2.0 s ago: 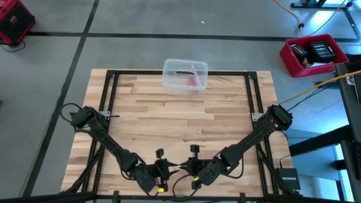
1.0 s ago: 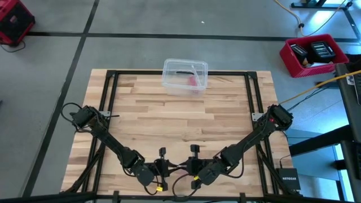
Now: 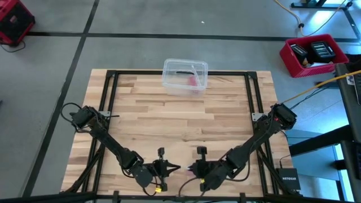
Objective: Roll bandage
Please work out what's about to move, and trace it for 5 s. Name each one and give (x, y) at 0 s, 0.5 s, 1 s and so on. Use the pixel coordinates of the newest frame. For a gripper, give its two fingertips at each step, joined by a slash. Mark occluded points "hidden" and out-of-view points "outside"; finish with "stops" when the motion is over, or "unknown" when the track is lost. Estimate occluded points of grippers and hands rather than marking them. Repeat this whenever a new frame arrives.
zip bag with pink bandage: (197, 167) (197, 167) (197, 167) (199, 167) (199, 167) (199, 167) (199, 167) (199, 167) (202, 166) stops
robot's left gripper: (181, 166)/(181, 166) (184, 165)/(184, 170) (186, 163)/(186, 166) (186, 161)/(186, 161) (185, 160)/(185, 160) (188, 160)/(188, 165) (189, 162)/(190, 166) (190, 163)/(190, 164) (190, 172)/(190, 172) (190, 173)/(190, 173) (190, 166)/(190, 171)
robot's right gripper: (188, 168)/(188, 167) (187, 167)/(187, 166) (187, 166)/(187, 165) (188, 165)/(188, 164) (192, 166)/(192, 165) (192, 165)/(192, 164) (191, 164)/(191, 163) (191, 164)/(191, 163) (192, 169)/(192, 168) (197, 167)/(197, 166) (196, 169)/(196, 165)

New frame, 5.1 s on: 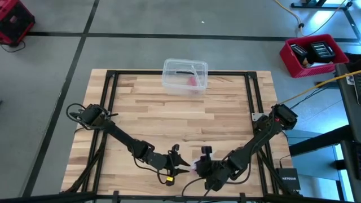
zip bag with pink bandage: (202, 164) (201, 163) (201, 165) (200, 165) (198, 165) (191, 169) (188, 170) (188, 170) (188, 170) (187, 171) (185, 172)
robot's left gripper: (190, 166)/(190, 171) (190, 164)/(190, 169) (191, 161)/(191, 165) (191, 157)/(192, 161) (191, 159)/(191, 160) (188, 165)/(188, 165) stops
robot's right gripper: (195, 169)/(195, 163) (192, 168)/(192, 163) (195, 166)/(194, 162) (199, 166)/(199, 162) (200, 164)/(200, 160) (188, 166)/(188, 160) (185, 163)/(185, 161) (186, 162)/(186, 162) (186, 164)/(186, 162) (187, 162)/(187, 162) (189, 162)/(189, 162)

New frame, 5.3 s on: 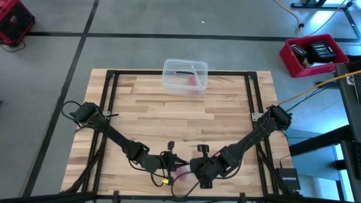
robot's right gripper: (194, 167)/(194, 166) (196, 159)/(196, 157) (188, 164)/(188, 159) (188, 163)/(188, 162) (191, 164)/(191, 163) (190, 165)/(190, 164) (191, 165)/(191, 165) (191, 165)/(191, 165) (190, 166)/(190, 164) (197, 166)/(197, 164) (196, 166)/(197, 164)

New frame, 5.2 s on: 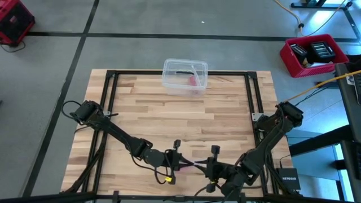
robot's left gripper: (194, 165)/(194, 165) (194, 166)/(194, 166) (194, 166)/(194, 166) (196, 161)/(195, 167) (199, 164)/(199, 170) (199, 164)/(199, 164) (198, 157)/(198, 157) (197, 158)/(197, 158) (198, 158)/(198, 164) (202, 162)/(201, 167) (200, 159)/(200, 159)

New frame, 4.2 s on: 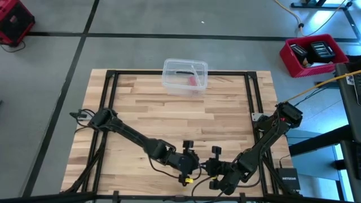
zip bag with pink bandage: (191, 166) (191, 166) (192, 165) (193, 165) (193, 165) (194, 158) (196, 144) (194, 132) (188, 124) (184, 122) (184, 117)
robot's left gripper: (199, 159)/(198, 166) (201, 164)/(201, 165) (201, 158)/(201, 158) (197, 156)/(197, 156) (194, 156)/(194, 156) (192, 151)/(192, 151) (191, 143)/(191, 143) (189, 125)/(189, 125) (182, 116)/(183, 118) (177, 111)/(179, 119) (159, 93)/(162, 100)
robot's right gripper: (200, 166)/(201, 165) (200, 166)/(201, 165) (200, 164)/(200, 163) (203, 164)/(203, 163) (207, 164)/(207, 163) (211, 169)/(211, 160) (212, 151)/(215, 142) (210, 129)/(215, 122) (206, 118)/(211, 111) (192, 110)/(193, 102) (186, 73)/(188, 65)

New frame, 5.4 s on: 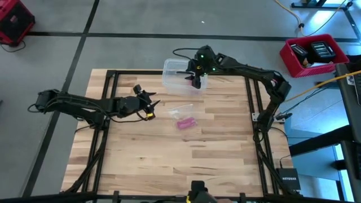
clear plastic lid: (185, 73) (185, 73) (183, 74) (188, 68) (211, 78) (229, 103) (224, 116) (223, 122) stops
robot's left gripper: (156, 93)/(160, 100) (156, 93)/(160, 100) (156, 93)/(160, 100) (156, 93)/(160, 100) (156, 93)/(160, 100) (156, 93)/(160, 100) (157, 94)/(160, 101) (161, 101)/(163, 108) (170, 114)/(172, 120) (169, 117)/(171, 123) (170, 118)/(172, 124)
robot's right gripper: (185, 79)/(186, 71) (185, 75)/(186, 71) (183, 74)/(183, 72) (185, 71)/(185, 70) (209, 79)/(209, 77) (226, 101)/(227, 100) (223, 115)/(223, 114) (218, 120)/(221, 116) (193, 115)/(197, 109) (188, 115)/(192, 112) (186, 117)/(188, 115)

